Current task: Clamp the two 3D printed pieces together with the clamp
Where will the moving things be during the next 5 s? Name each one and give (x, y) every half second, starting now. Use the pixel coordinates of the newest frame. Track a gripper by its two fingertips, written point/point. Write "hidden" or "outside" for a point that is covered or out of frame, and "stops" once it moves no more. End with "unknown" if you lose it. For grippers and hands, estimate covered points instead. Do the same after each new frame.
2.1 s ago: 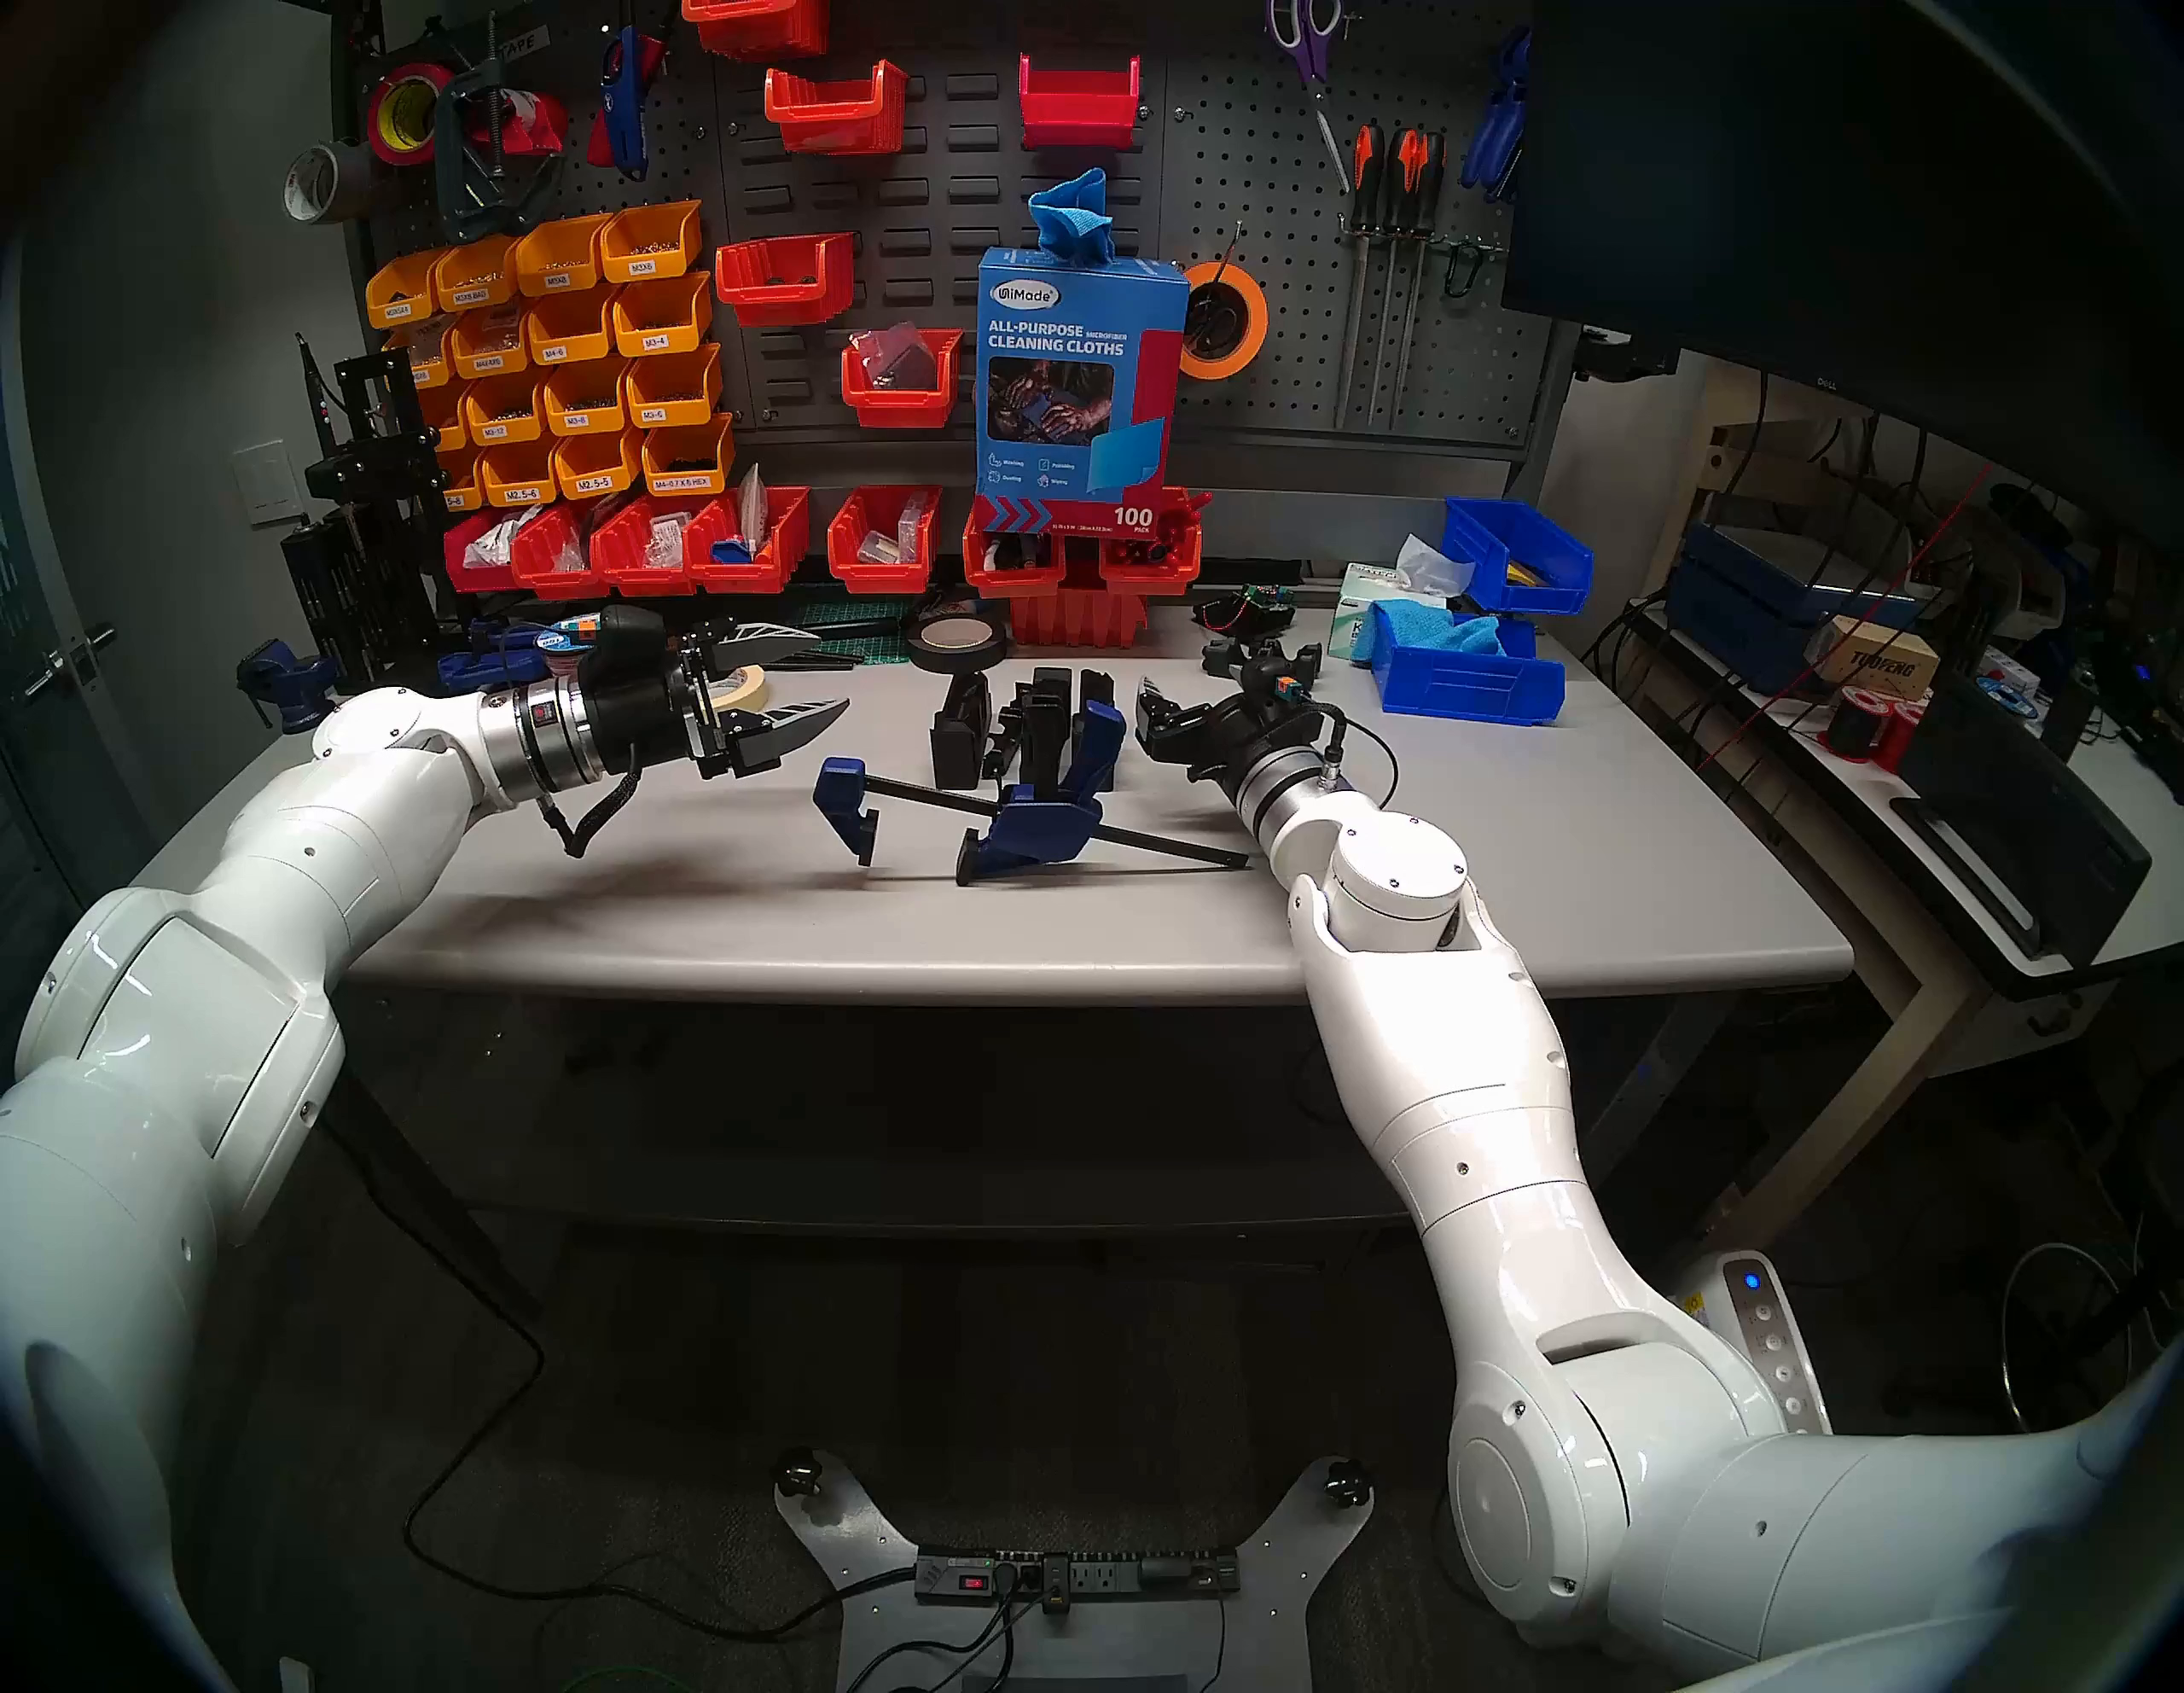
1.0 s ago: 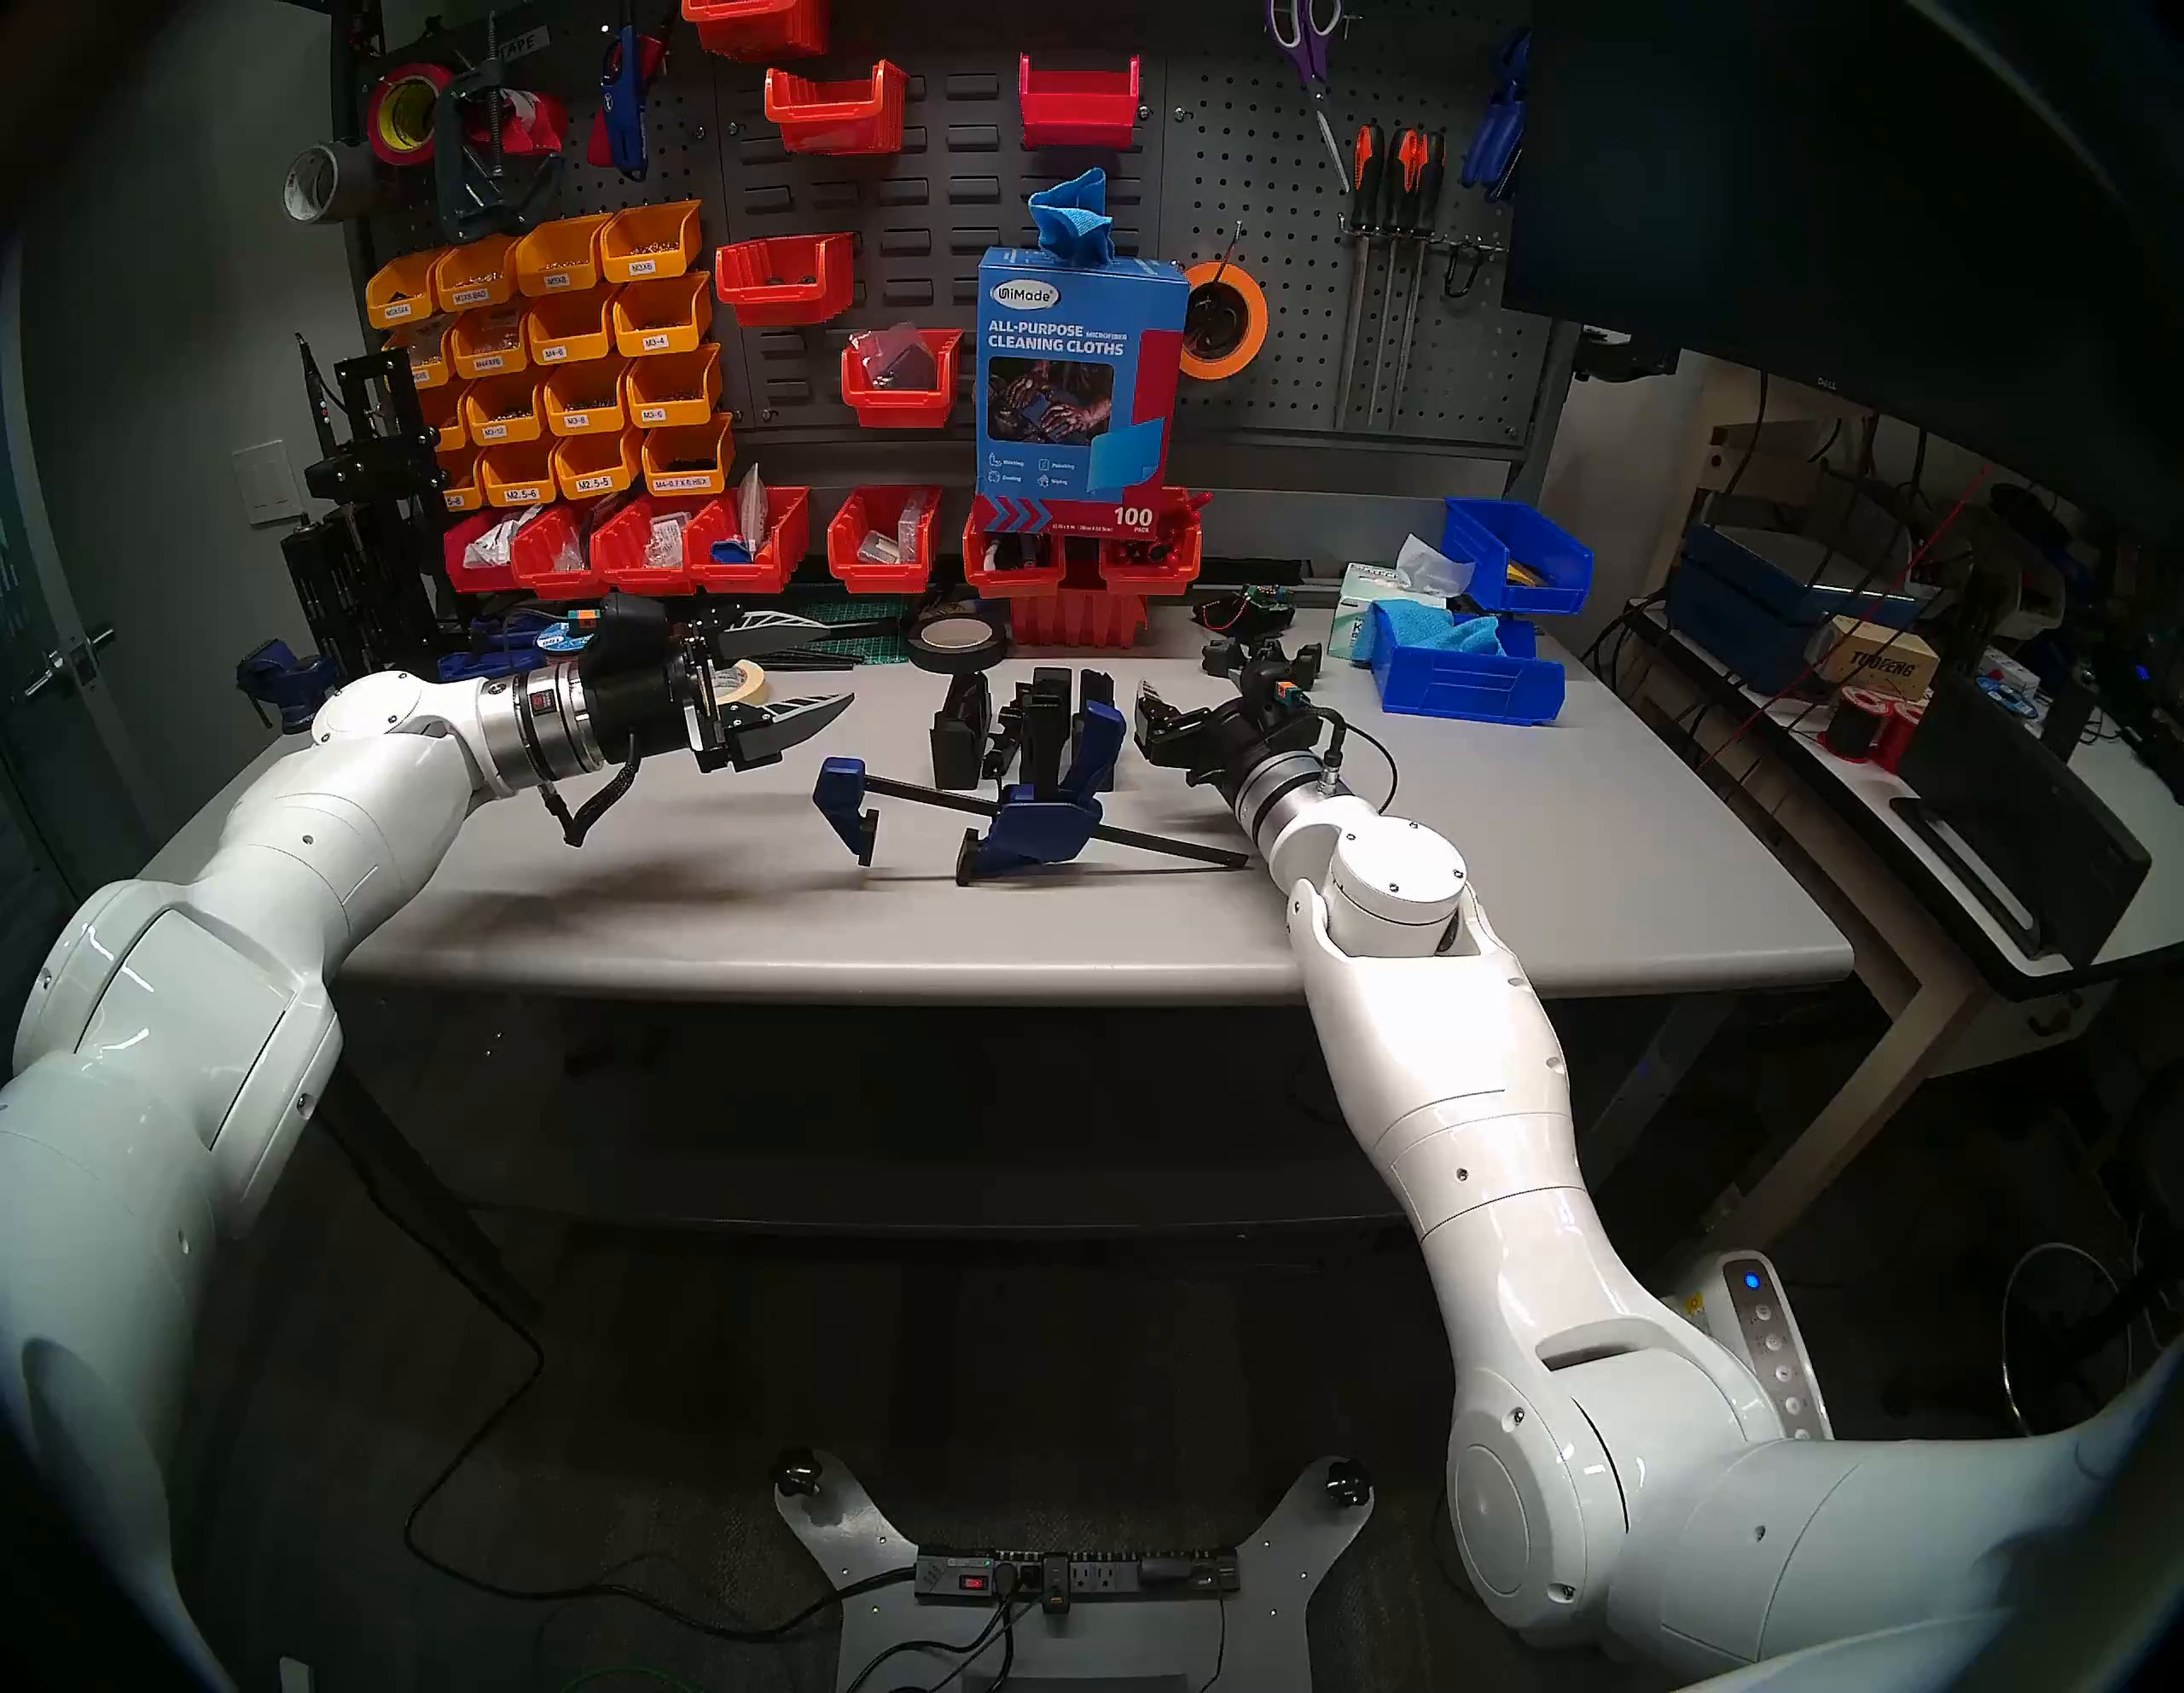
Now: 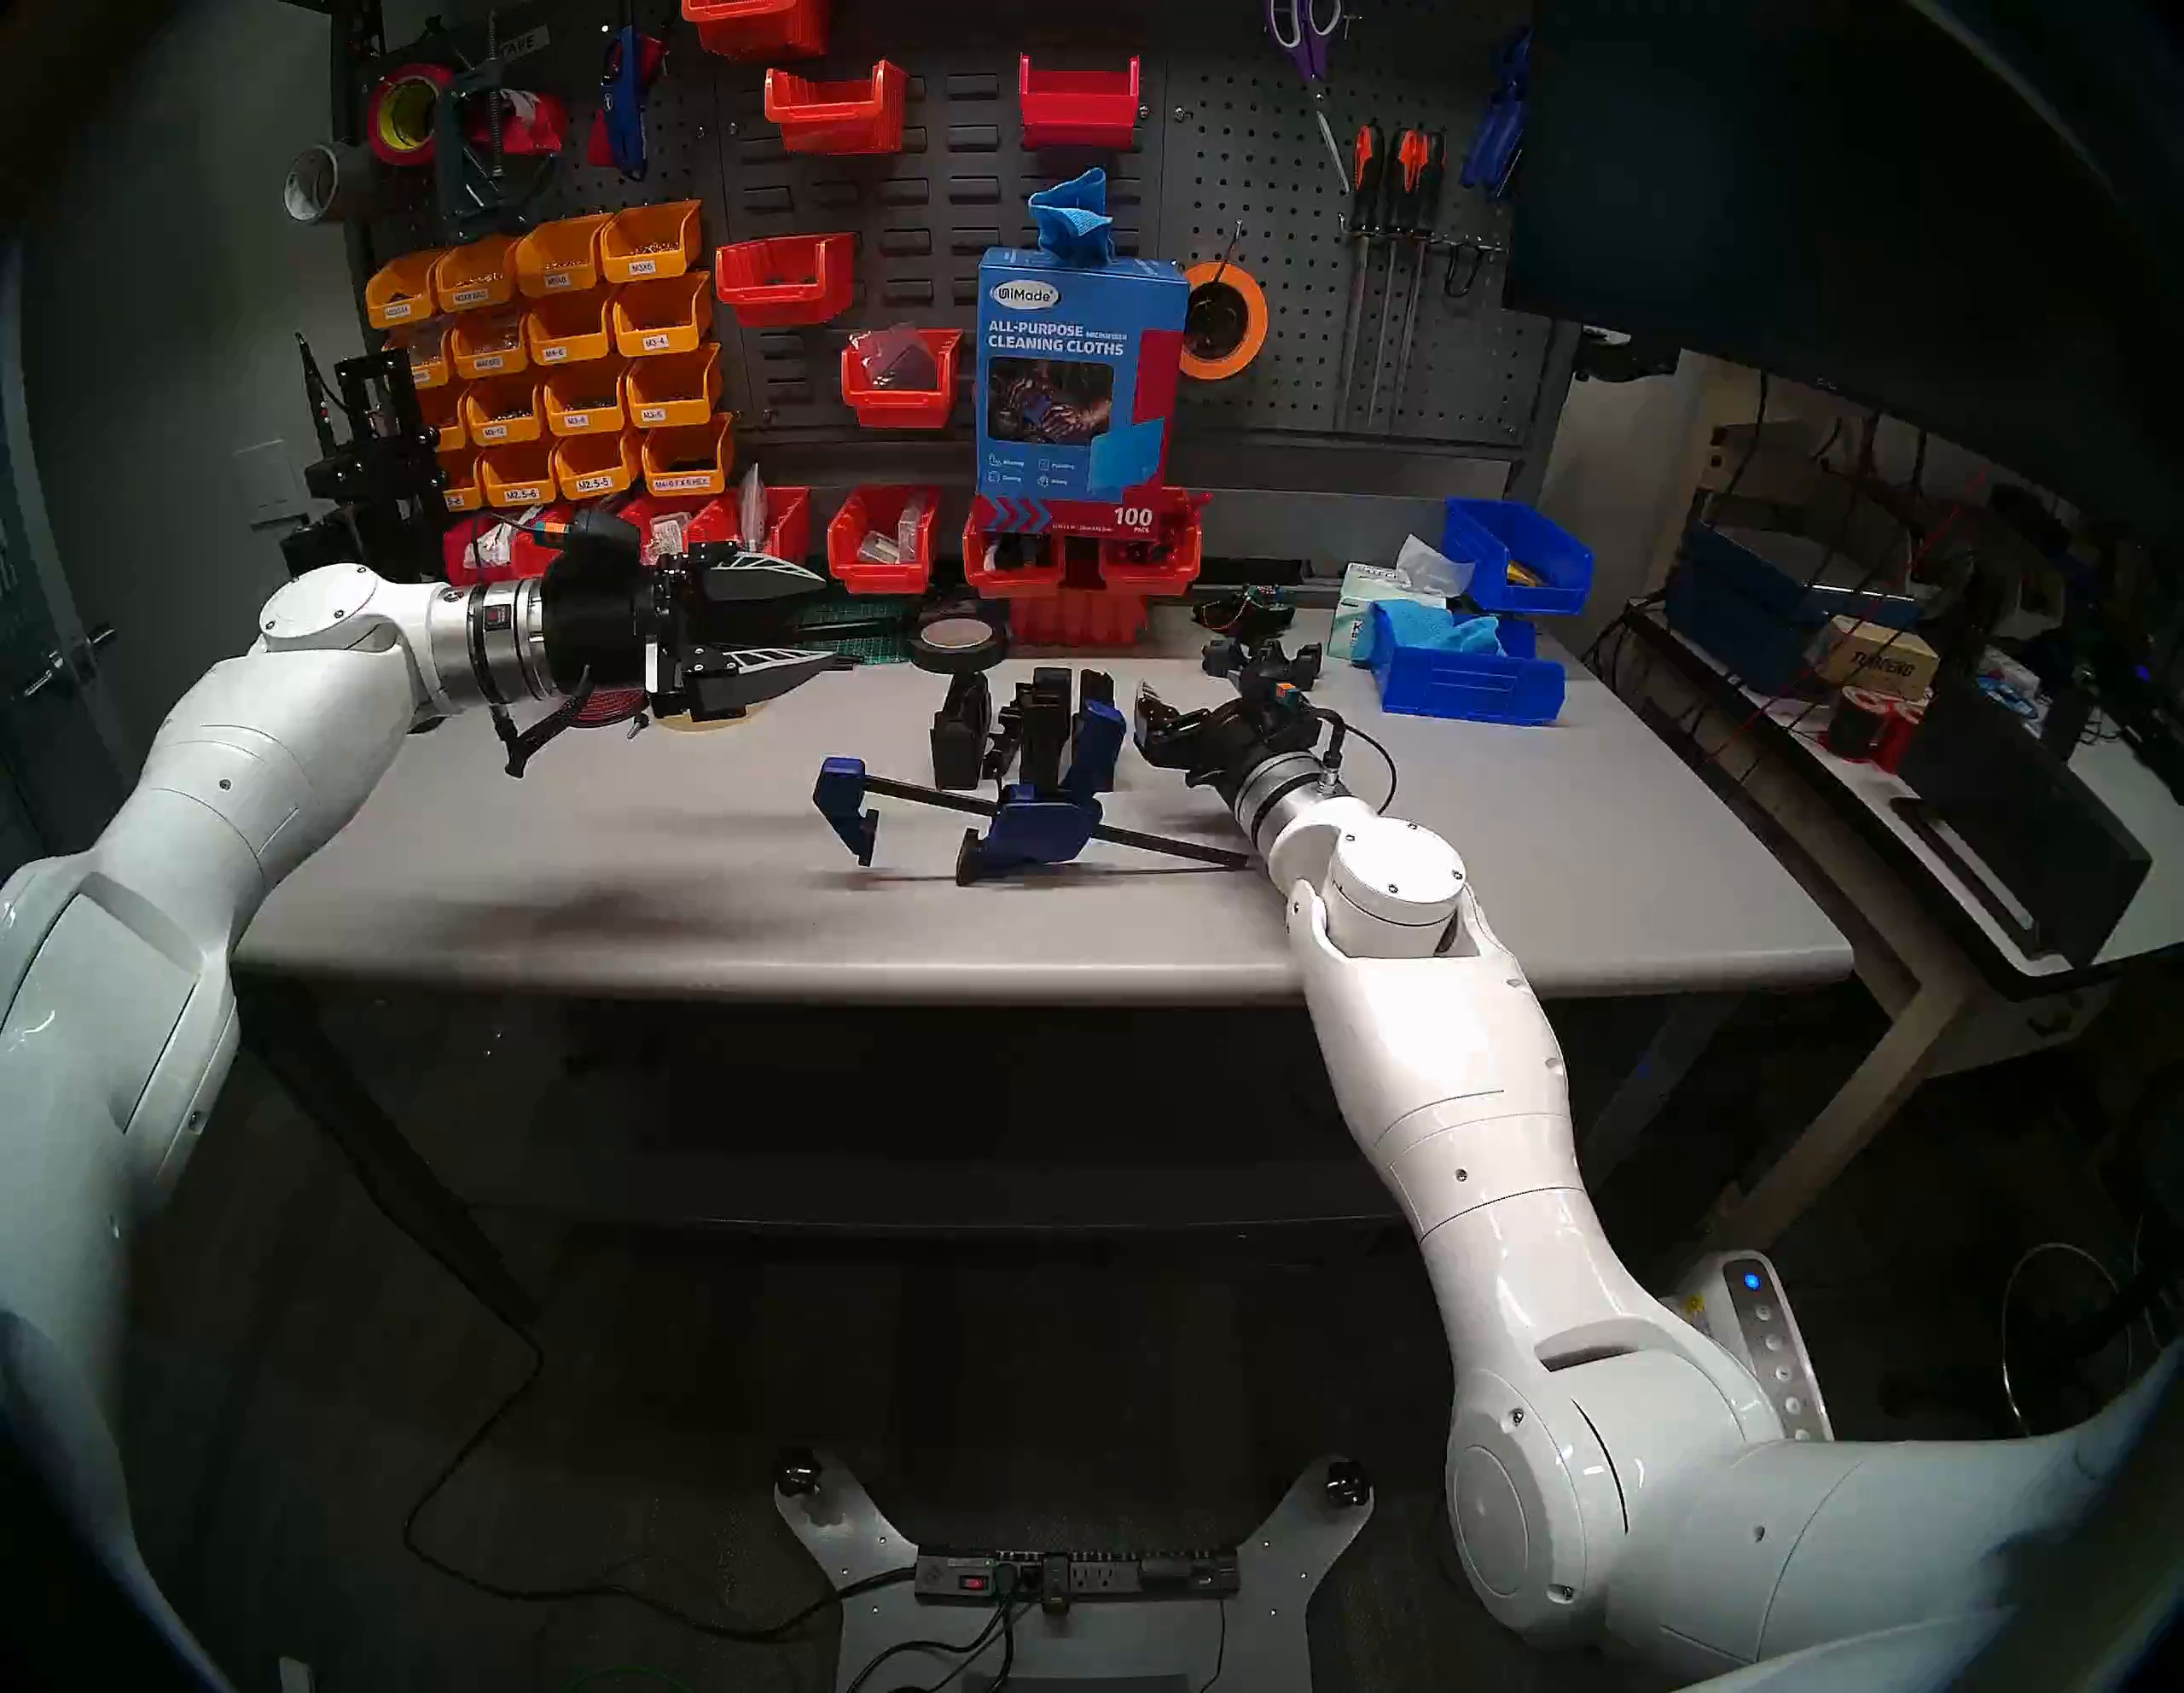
robot's left gripper: (759, 578)/(765, 651) (755, 633)/(755, 701) (760, 684)/(758, 746) (774, 729)/(770, 788) (782, 756)/(780, 815) (790, 773)/(790, 831) (798, 778)/(800, 835) (807, 771)/(813, 827) (821, 763)/(827, 820) (827, 789)/(828, 799) (827, 794)/(827, 804)

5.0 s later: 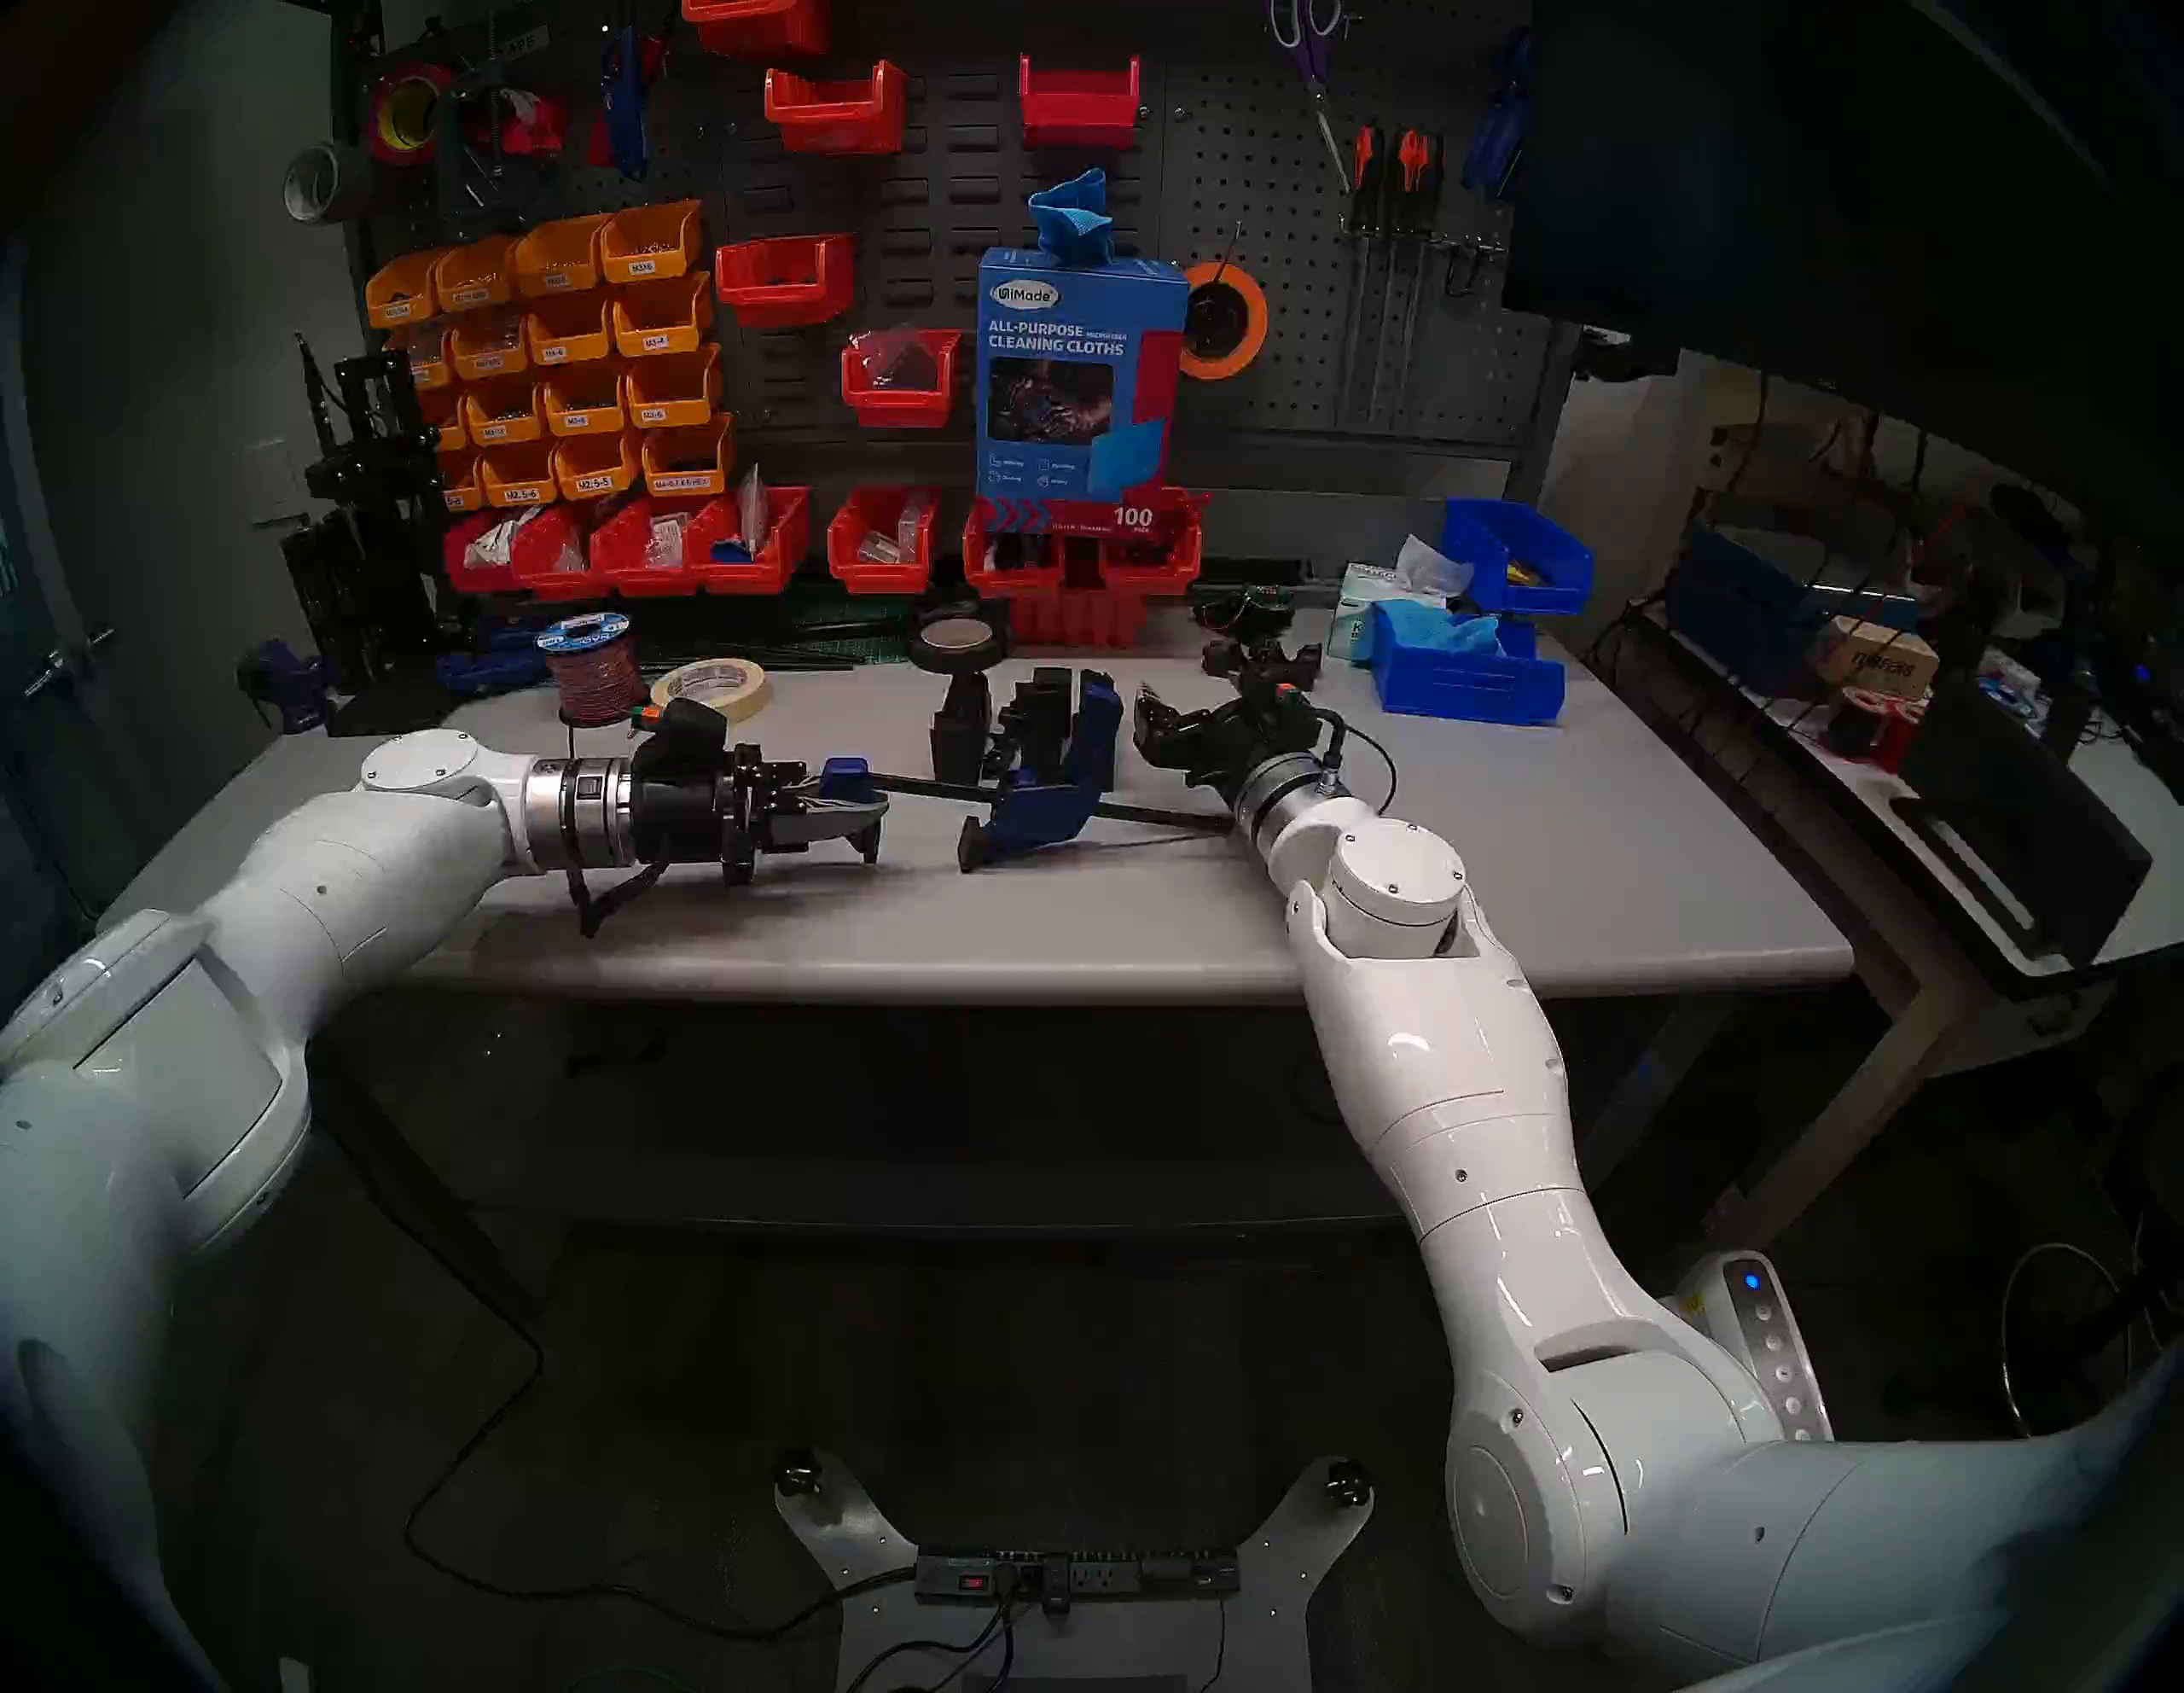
robot's right gripper: (1245, 695)/(1161, 703) (1245, 695)/(1161, 703) (1247, 695)/(1163, 702) (1260, 665)/(1174, 672) (1246, 583)/(1157, 589) (1214, 512)/(1121, 516) (1173, 528)/(1079, 532) (1161, 593)/(1065, 596) (1138, 647)/(1040, 649) (1109, 661)/(1006, 664) (1130, 679)/(1022, 685)

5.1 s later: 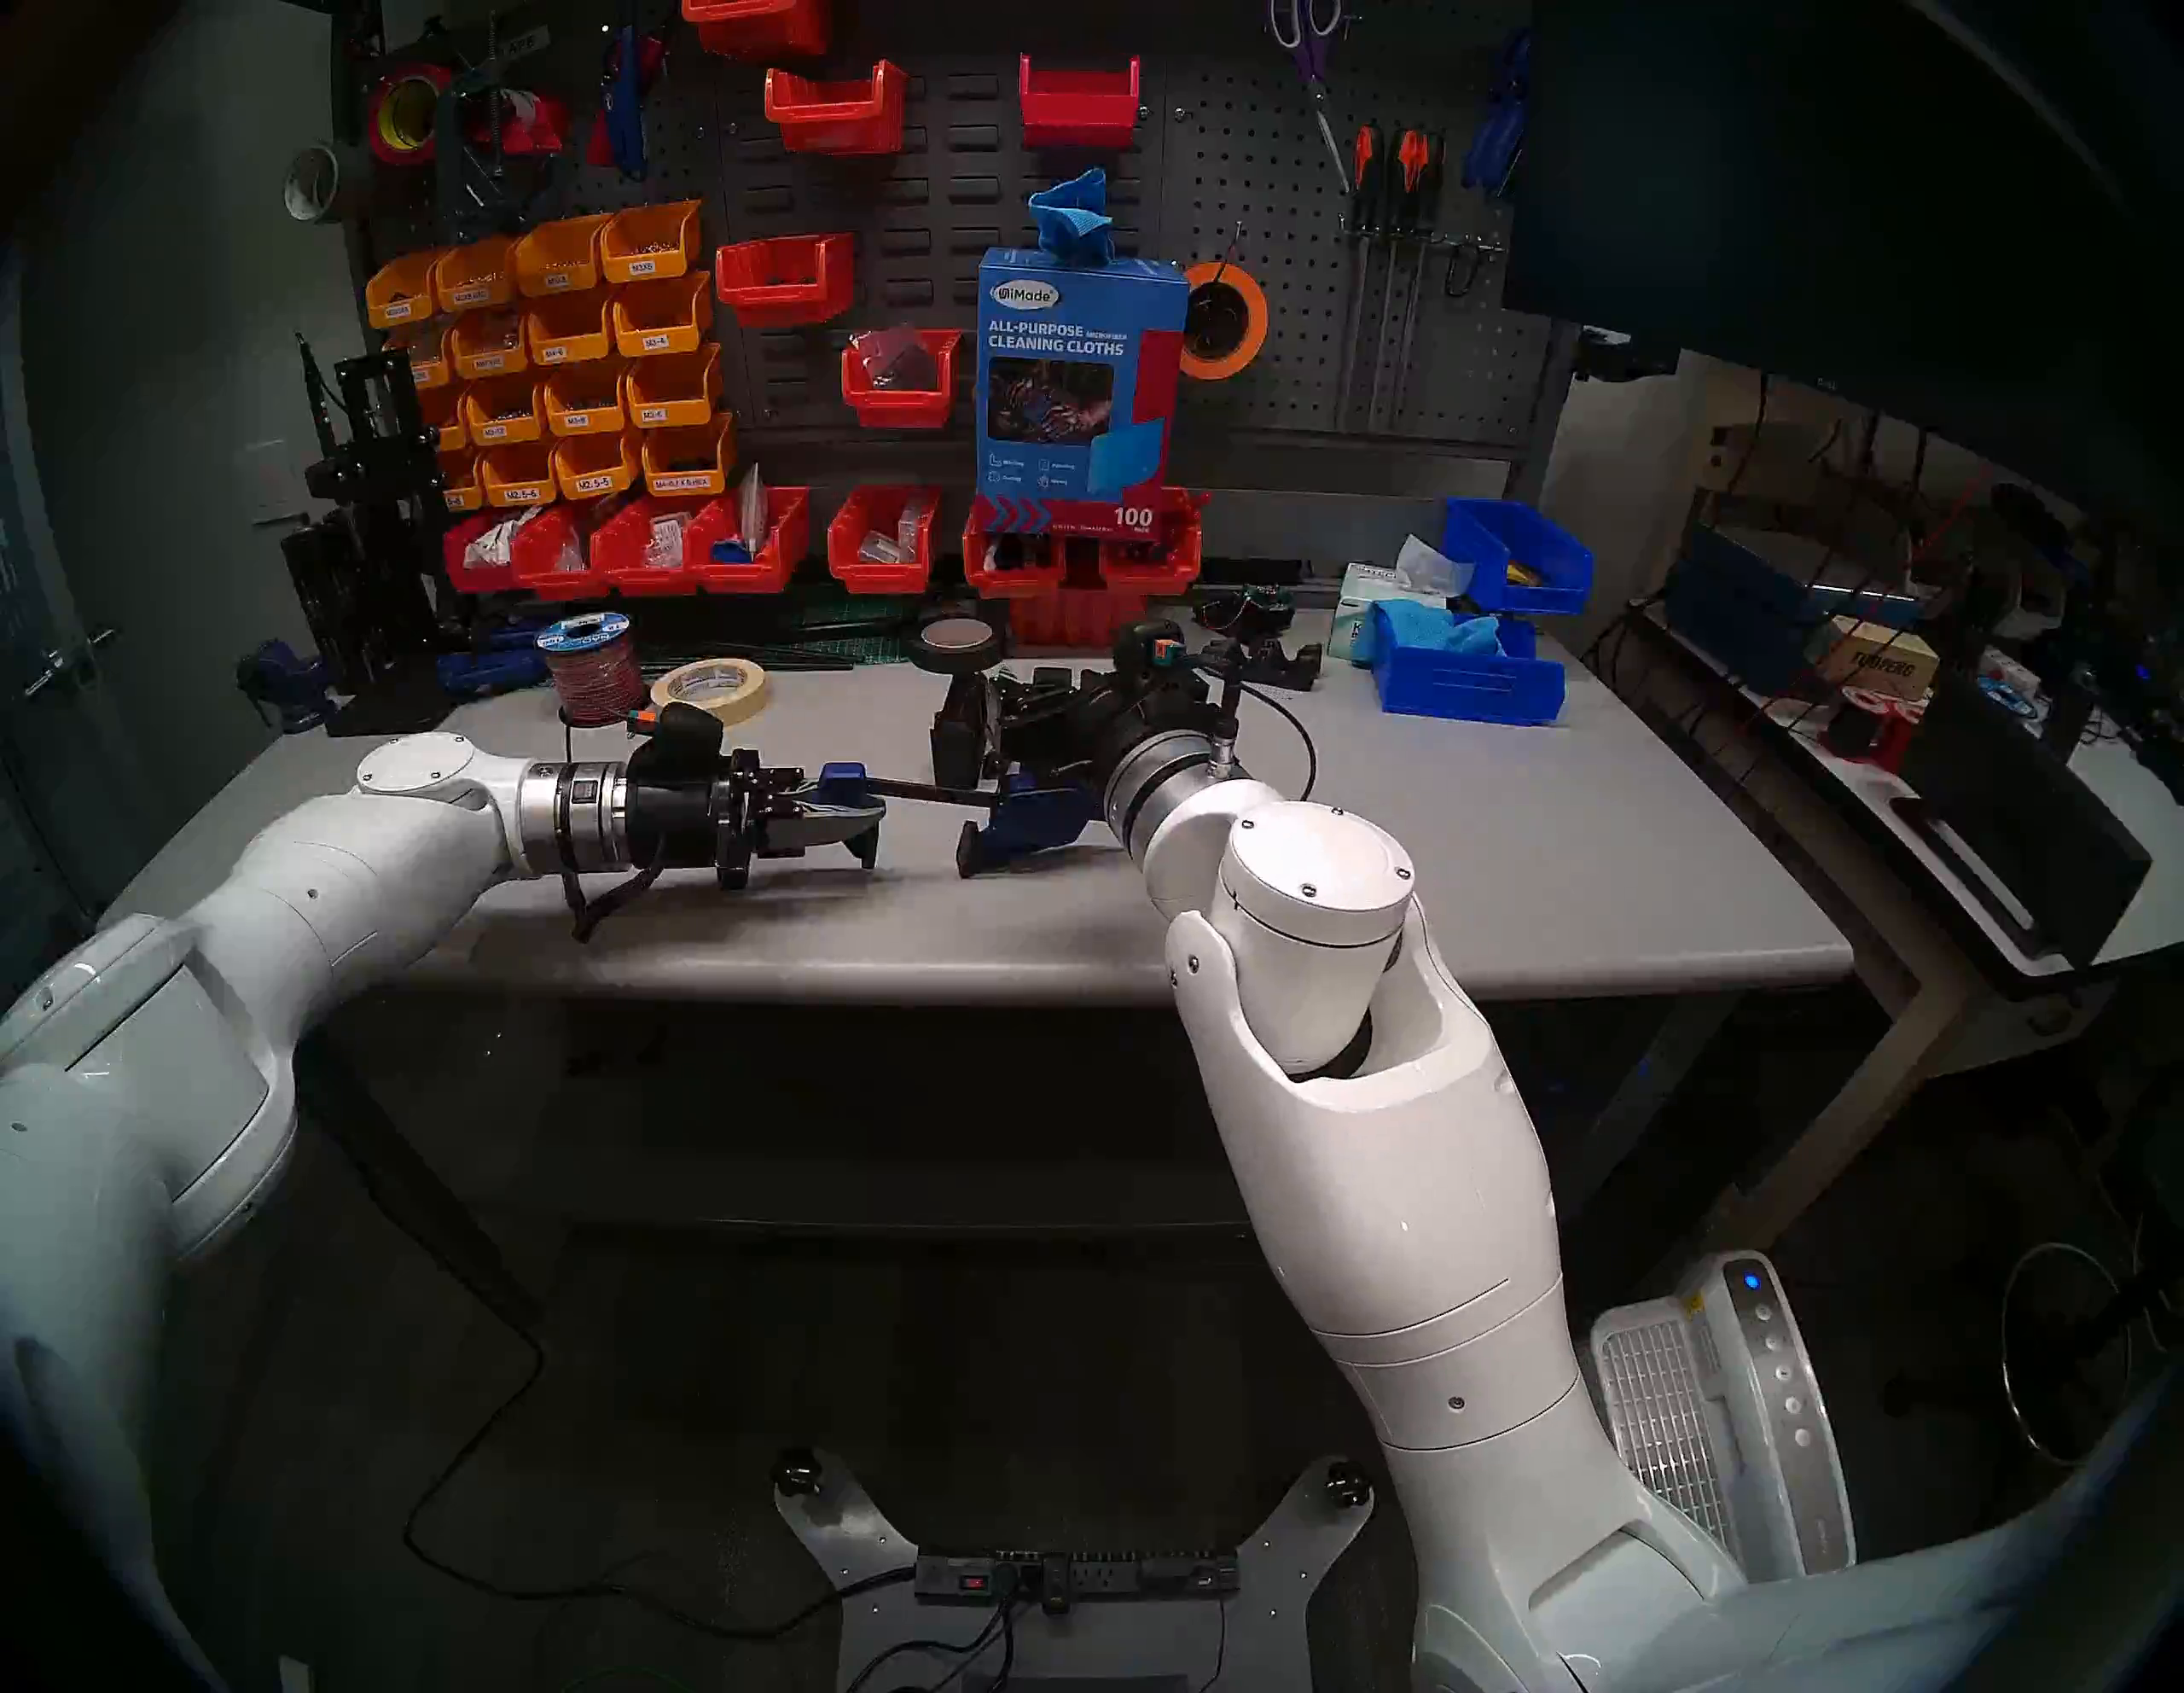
robot's right gripper: (1132, 683)/(1024, 689) (1116, 712)/(1006, 715) (1117, 747)/(1007, 749) (1119, 763)/(1011, 761) (1117, 769)/(1010, 768) (1116, 774)/(1011, 773) (1084, 775)/(1033, 774) (1085, 773)/(1035, 773) (1086, 772)/(1036, 772) (1095, 762)/(1046, 762) (1096, 736)/(1048, 736)

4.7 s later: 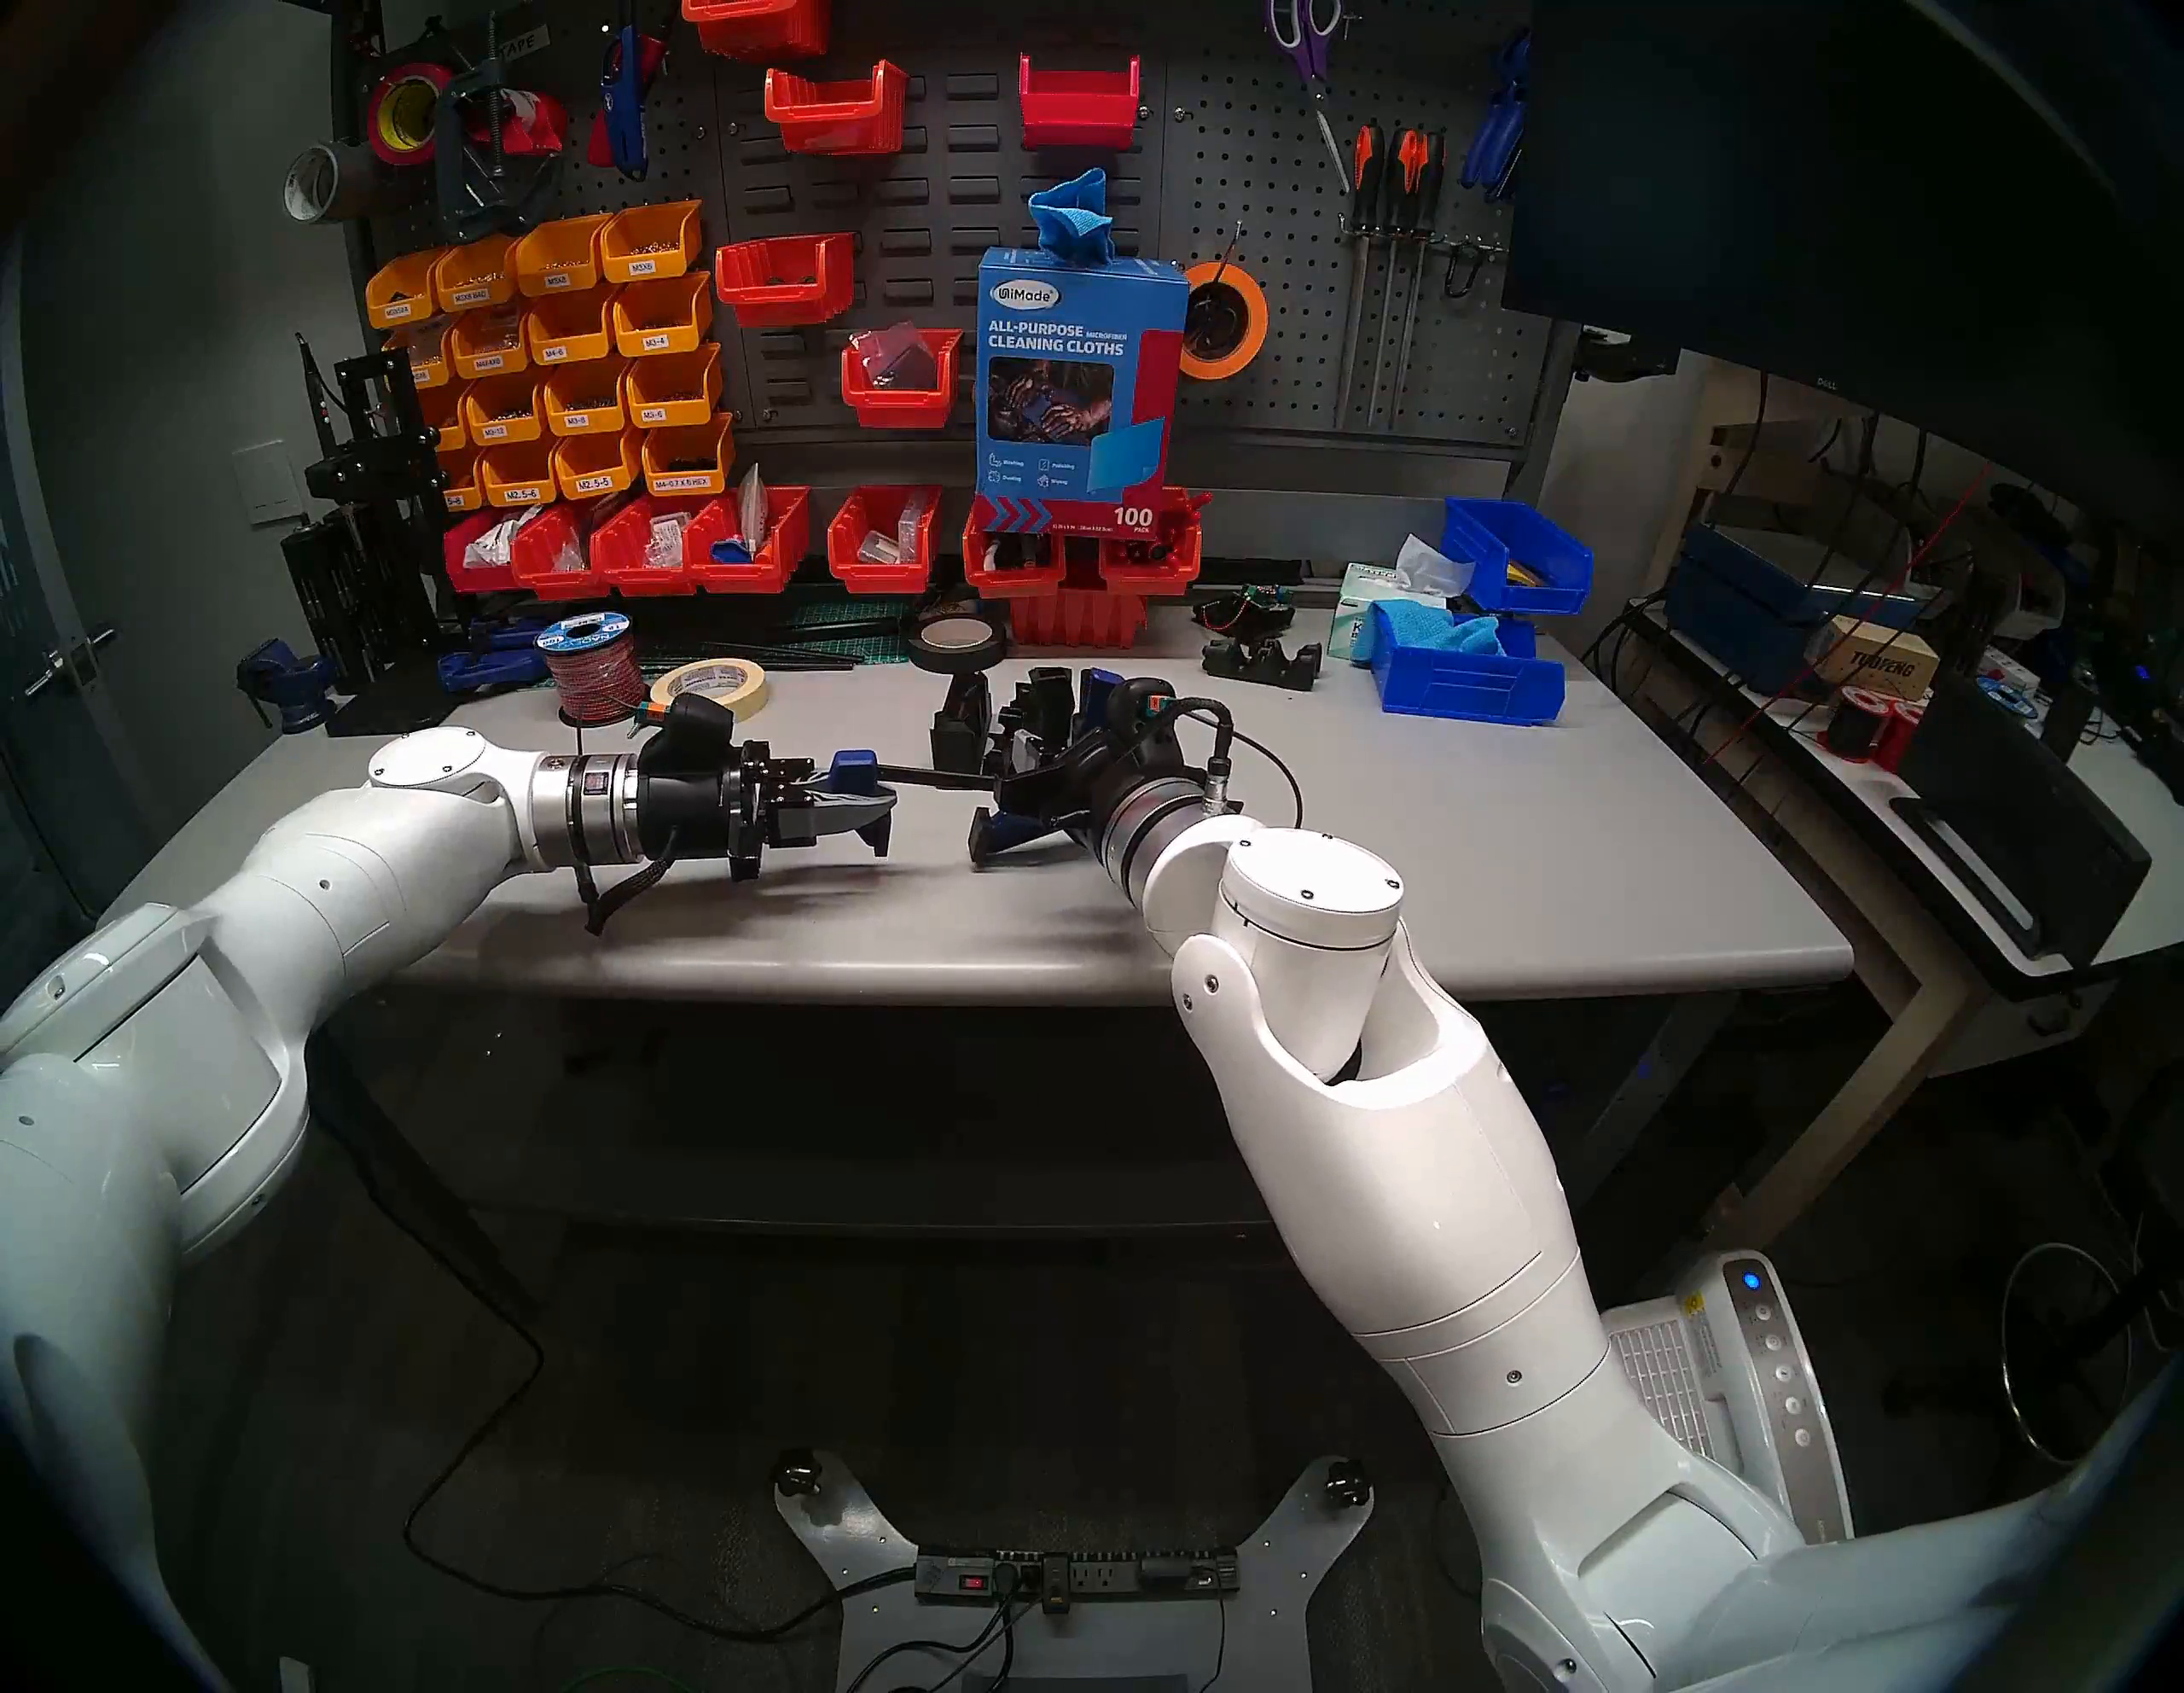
blue and black bar clamp: (1041, 782) (1041, 751) (1045, 730) (1052, 713) (1060, 704) (1066, 699) (1071, 693) (1077, 686) (1083, 679) stops
robot's left gripper: (835, 789)/(835, 798) (835, 763)/(836, 771) (837, 735)/(838, 743) (841, 723)/(842, 730) (832, 715)/(833, 723) (828, 712)/(829, 720) (824, 707)/(825, 715) (822, 703)/(824, 710) (835, 690)/(837, 696) stops
robot's right gripper: (1096, 753)/(1047, 753) (1097, 722)/(1048, 723) (1101, 692)/(1053, 694) (1111, 680)/(1063, 682) (1143, 675)/(1095, 677) (1167, 672)/(1120, 674) (1193, 668)/(1146, 670) (1206, 662)/(1159, 665) (1226, 656)/(1179, 658) (1230, 652)/(1183, 655) (1211, 645)/(1164, 648)

